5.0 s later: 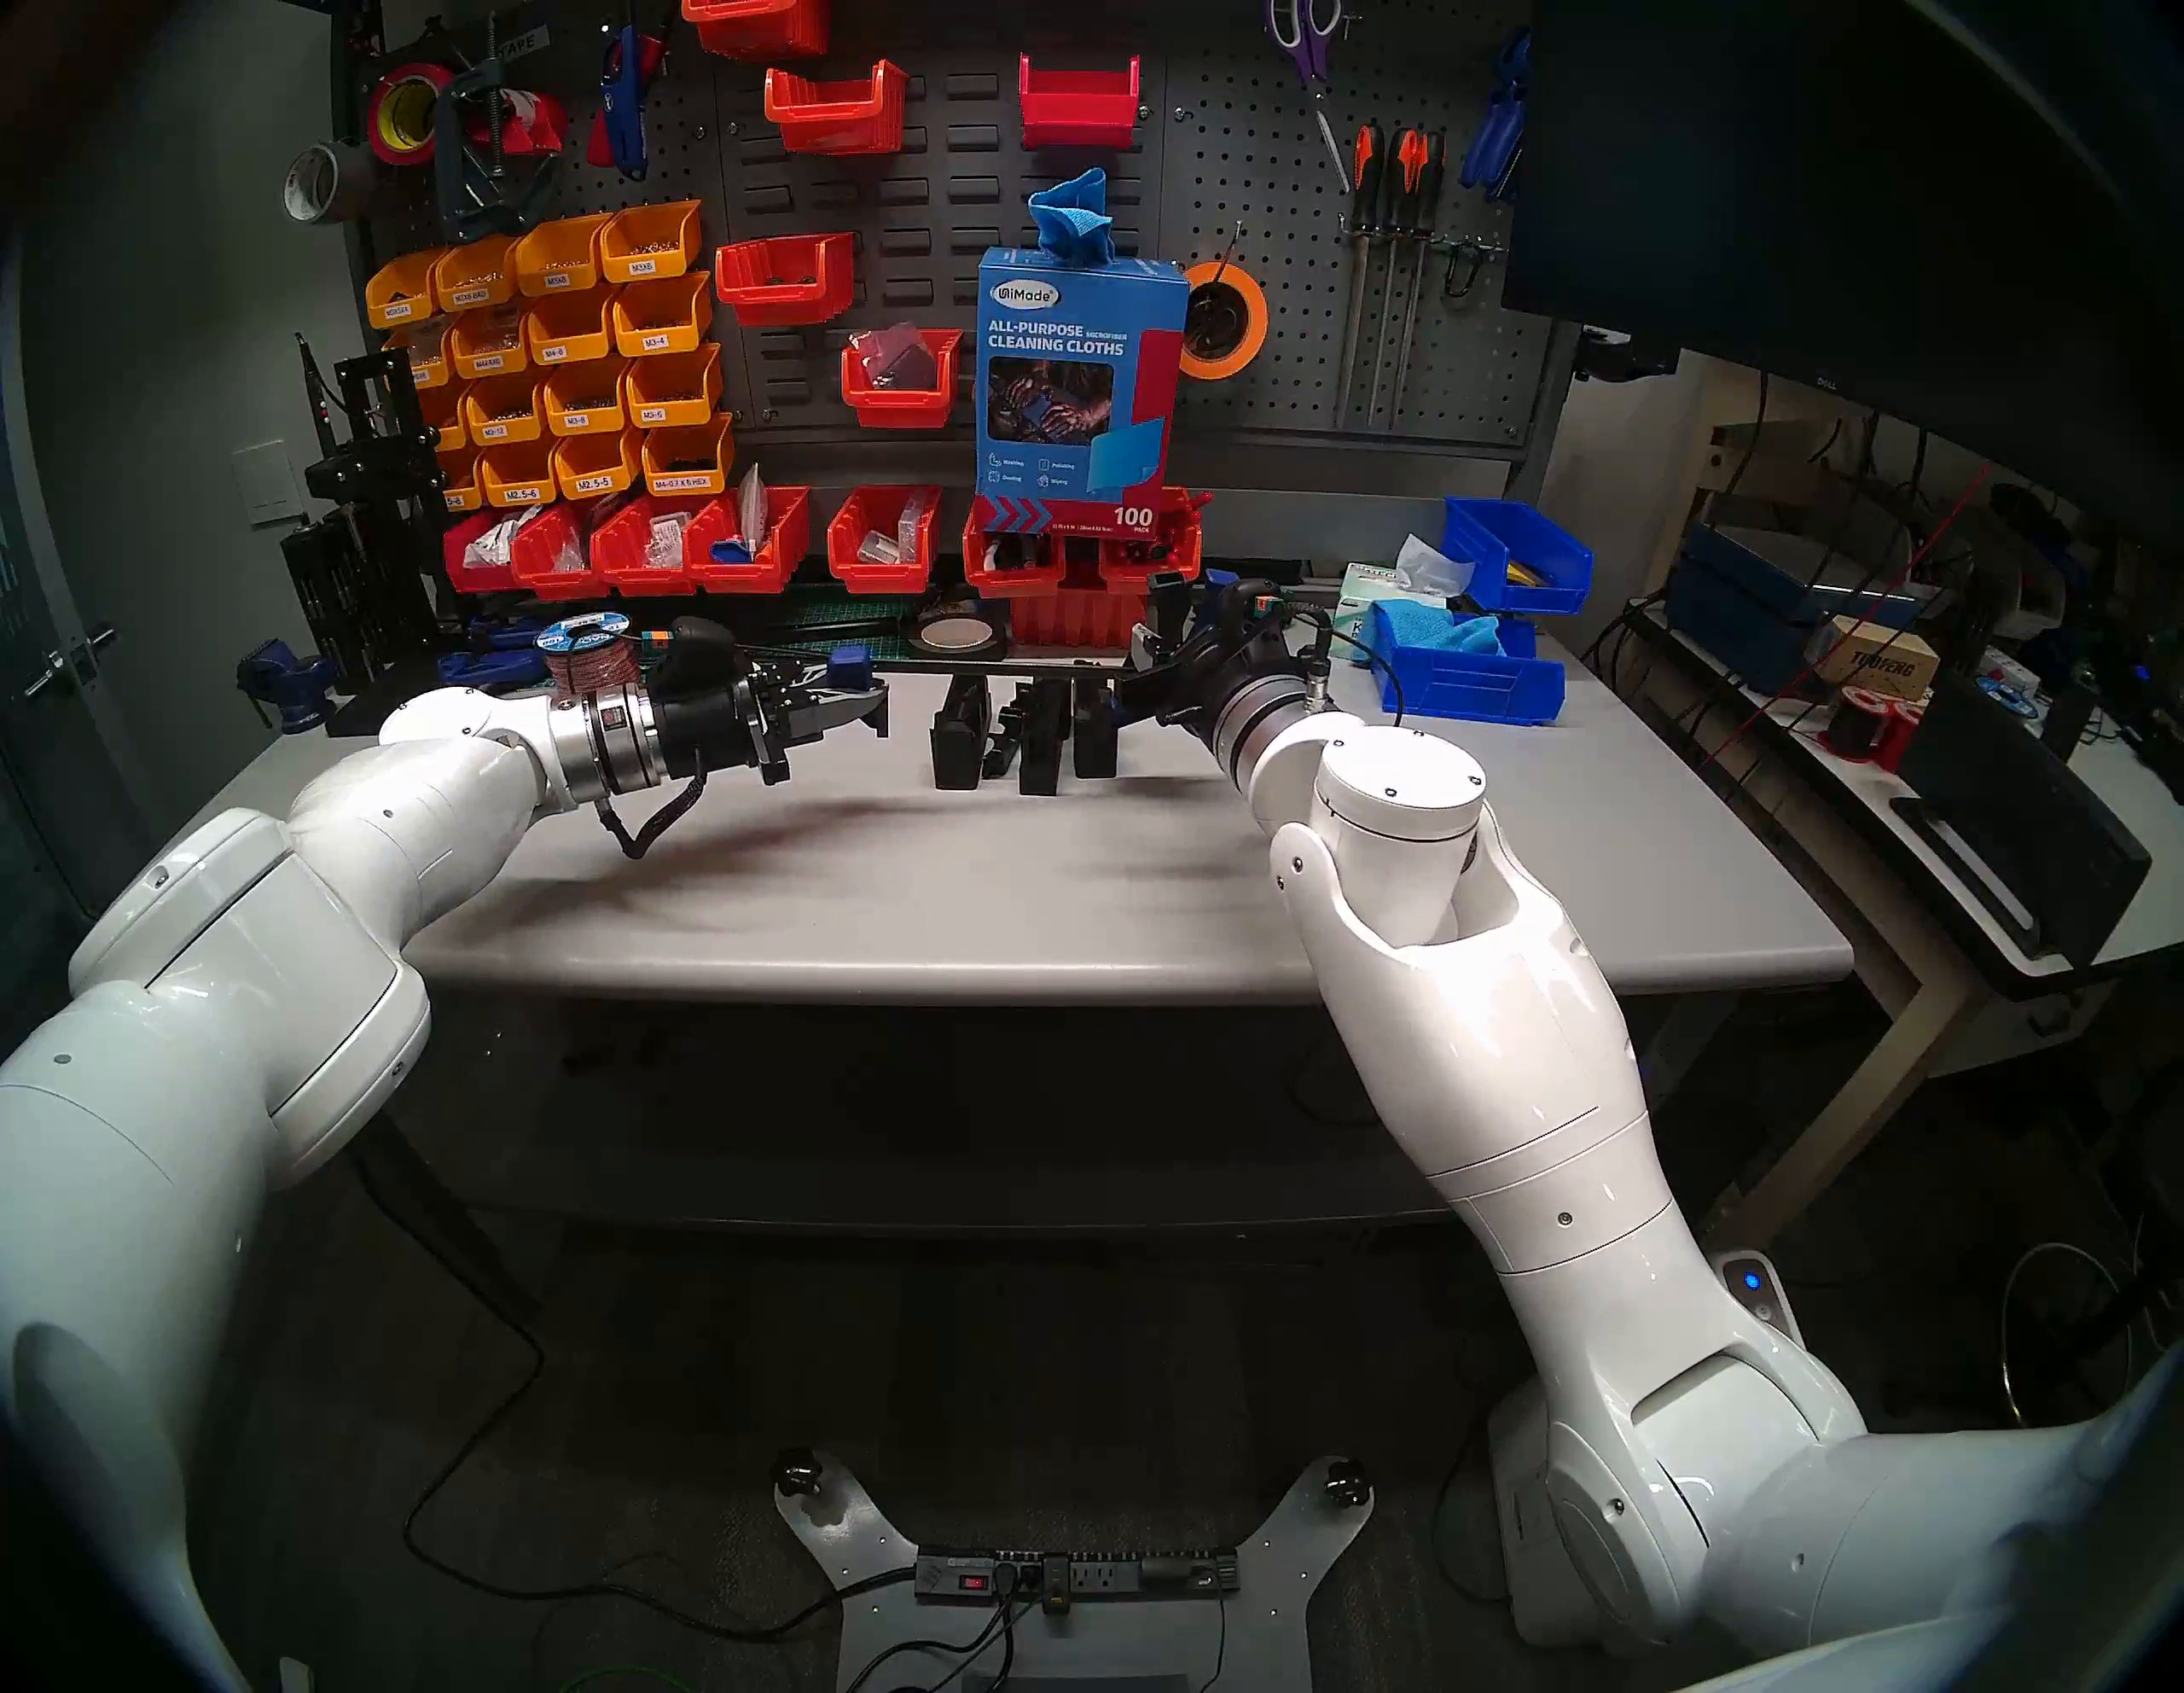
robot's left gripper: (828, 685)/(831, 691) (829, 670)/(832, 676) (839, 651)/(842, 657) (843, 647)/(847, 653) (853, 655)/(857, 660) (864, 658)/(869, 664) (866, 664)/(871, 669) (867, 671)/(872, 677) stops
robot's right gripper: (1211, 645)/(1164, 648) (1212, 628)/(1167, 631) (1221, 610)/(1176, 613) (1217, 602)/(1172, 605) (1216, 604)/(1172, 608) (1220, 607)/(1176, 611) (1214, 610)/(1171, 614) (1209, 617)/(1166, 621) (1202, 622)/(1161, 627) stops

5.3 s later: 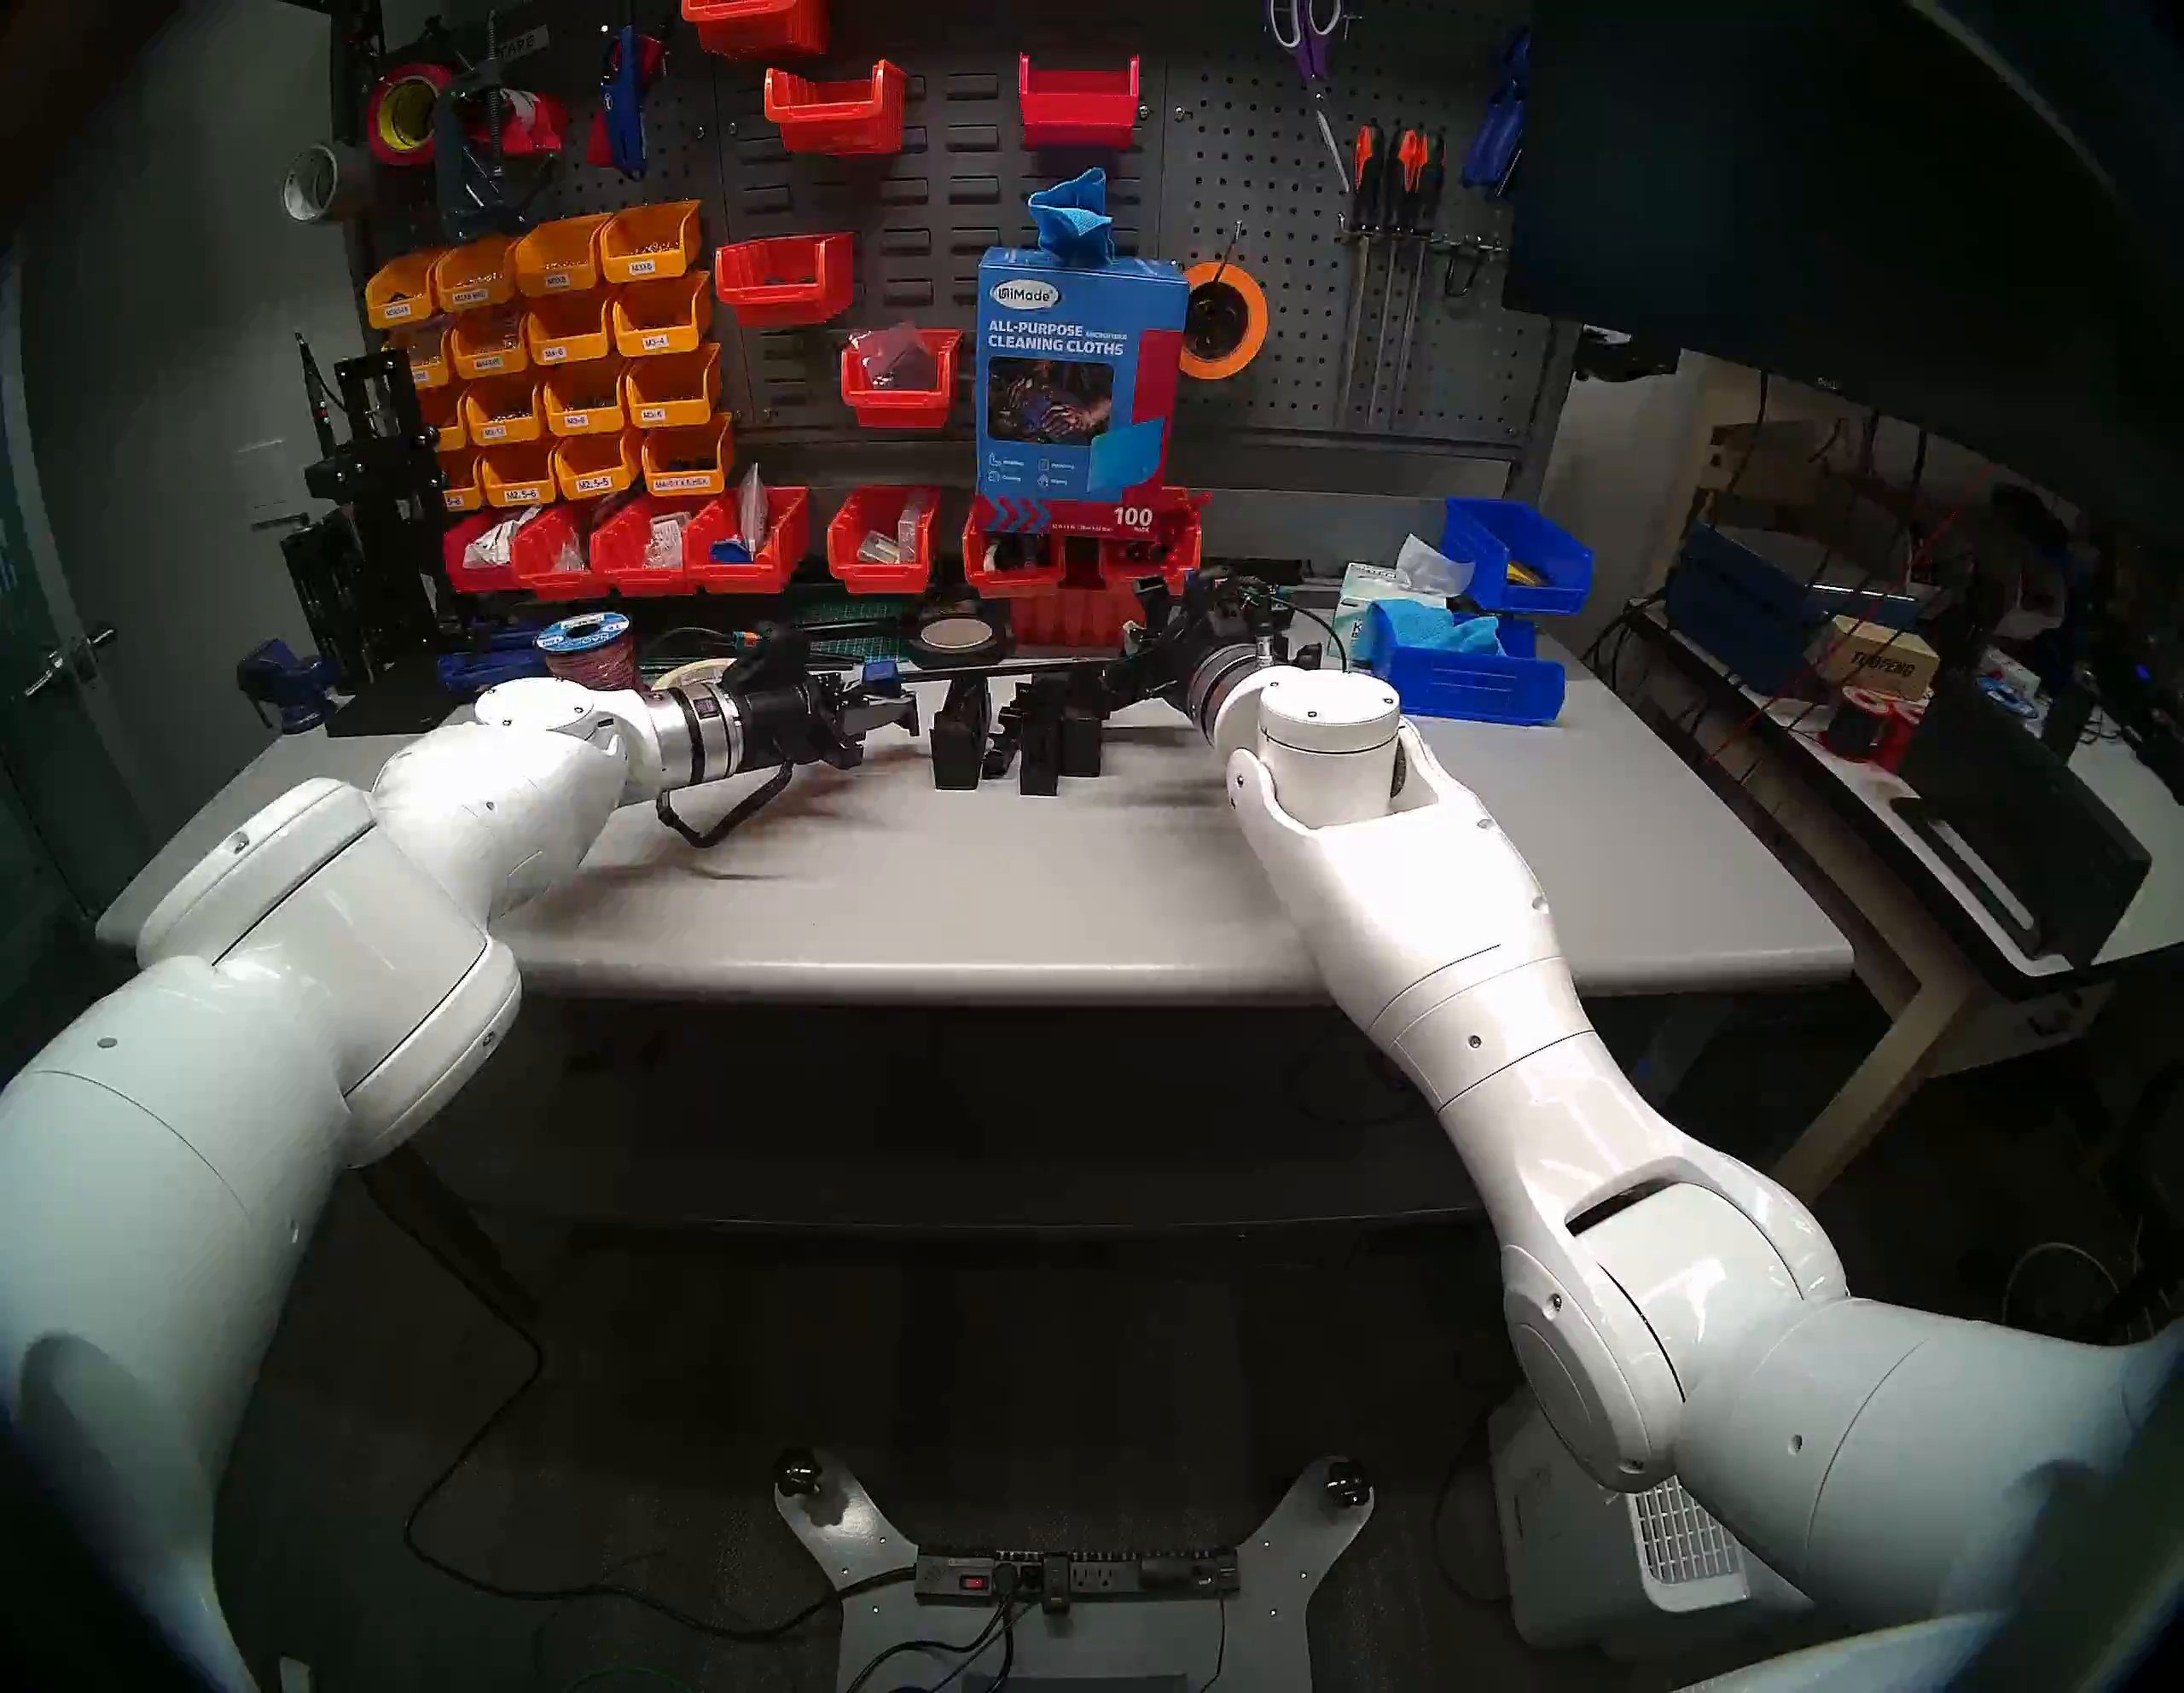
robot's left gripper: (863, 693)/(869, 697) (862, 694)/(868, 699) (864, 695)/(870, 699) (887, 694)/(893, 699) (903, 695)/(908, 700) stops

